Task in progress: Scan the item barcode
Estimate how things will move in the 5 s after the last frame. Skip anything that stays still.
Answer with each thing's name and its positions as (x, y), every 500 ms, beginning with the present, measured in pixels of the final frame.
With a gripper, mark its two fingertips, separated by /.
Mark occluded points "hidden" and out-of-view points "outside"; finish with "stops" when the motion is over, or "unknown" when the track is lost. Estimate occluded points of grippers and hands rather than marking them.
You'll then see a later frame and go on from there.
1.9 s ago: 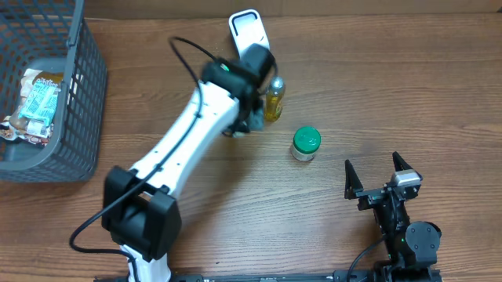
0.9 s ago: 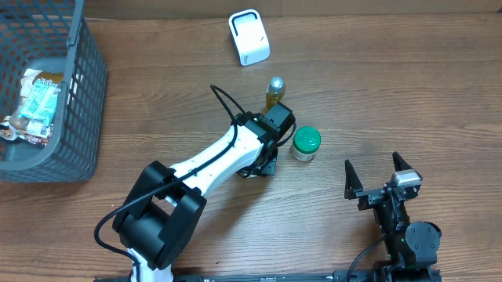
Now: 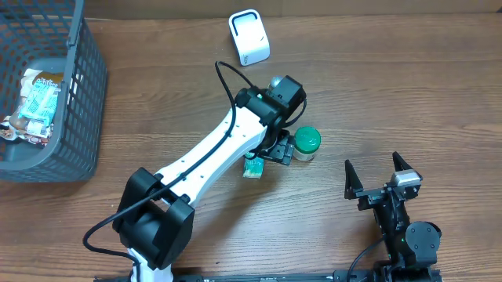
beige and brown snack bag: (34, 107) (34, 107) (34, 107) (34, 107) (34, 107) (34, 106) (36, 100) (10, 65) (61, 50) (153, 70) (201, 109)
long teal wrapper packet: (40, 102) (40, 102) (40, 102) (40, 102) (40, 102) (42, 101) (40, 94) hidden (56, 31) (143, 60) (201, 98)
robot's left gripper: (246, 147)/(280, 156) (162, 79)/(207, 85) (26, 50)/(78, 36) outside/(16, 58) (19, 105)/(60, 100) (26, 119)/(66, 116) (37, 115)/(44, 114) outside (47, 56)/(55, 52) (154, 85)/(162, 83) (200, 119)/(206, 118)

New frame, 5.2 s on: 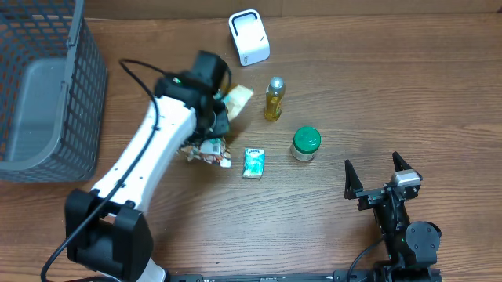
beige and brown snack bag: (216, 125) (212, 150) (208, 152) (204, 154) stops
long teal wrapper packet: (219, 114) (217, 141) (216, 143) stops
robot's left gripper: (208, 134)/(214, 132) (208, 160)/(213, 158) (194, 167)/(229, 157) (180, 117)/(221, 109) (119, 103)/(160, 86) stops

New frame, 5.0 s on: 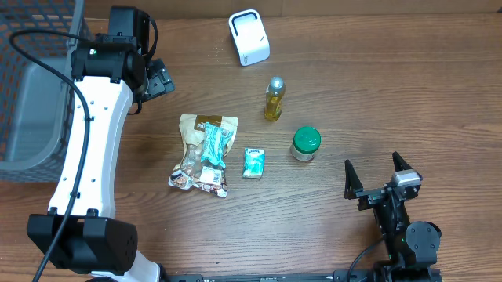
robot's right gripper: (350, 162)/(392, 154) (351, 161)/(391, 155) (348, 163)/(387, 156) (370, 150)/(414, 143) (358, 123)/(401, 126) (328, 130)/(361, 137) (302, 135)/(339, 139) (290, 140)/(327, 140) (294, 143)/(323, 143) (288, 139)/(324, 139) (293, 140)/(320, 140)

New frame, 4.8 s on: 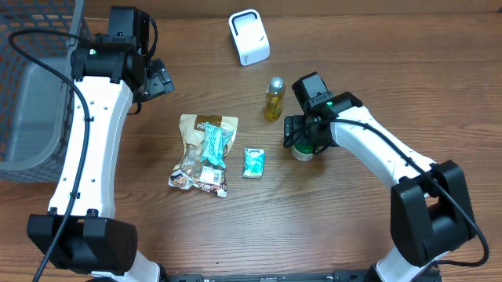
white jar with green lid: (306, 143) (305, 143) (304, 145) (304, 146) (301, 144) (303, 145) (299, 151) (296, 156) (294, 160) stops
robot's right gripper: (290, 138)/(321, 138) (294, 140)/(319, 140) (294, 141)/(316, 141) (294, 142)/(316, 143) (292, 139)/(316, 141) (294, 142)/(316, 143) (291, 147)/(313, 149) (287, 155)/(308, 158) (286, 158)/(307, 162) (283, 157)/(307, 162) (276, 154)/(311, 161)

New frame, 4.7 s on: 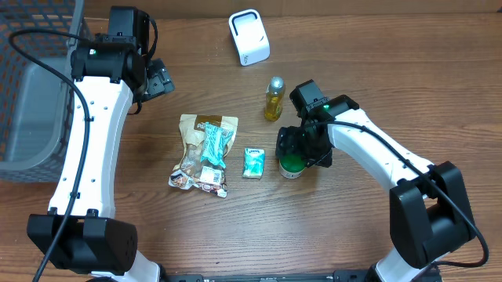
white jar with green lid: (293, 161) (293, 161) (293, 161) (293, 161) (291, 162) (290, 163) (291, 164) (295, 167) (295, 174) stops
robot's right gripper: (278, 155)/(309, 161) (277, 152)/(311, 160) (282, 149)/(309, 155) (279, 152)/(308, 157) (276, 158)/(304, 160) (279, 160)/(306, 162) (281, 162)/(305, 163) (286, 165)/(308, 171) (279, 170)/(312, 179) (279, 170)/(311, 177) (283, 174)/(308, 179)

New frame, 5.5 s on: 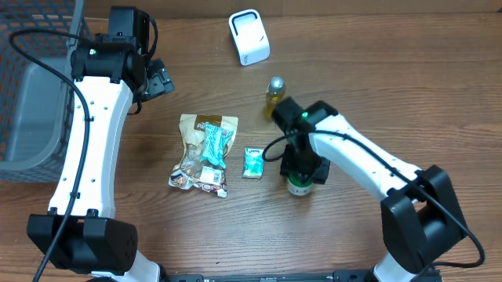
white jar with green lid: (300, 179) (280, 192) (274, 195) (267, 198) (261, 201) (261, 201) (261, 201) (261, 201) (261, 201) (260, 201) (268, 201)
robot's right gripper: (290, 176)/(311, 180) (270, 189)/(291, 197) (254, 194)/(274, 205) (251, 195)/(270, 208) (251, 197)/(271, 209) (251, 197)/(271, 210) (251, 197)/(271, 210) (251, 197)/(271, 210) (251, 197)/(271, 210) (250, 197)/(270, 210) (265, 194)/(286, 202)

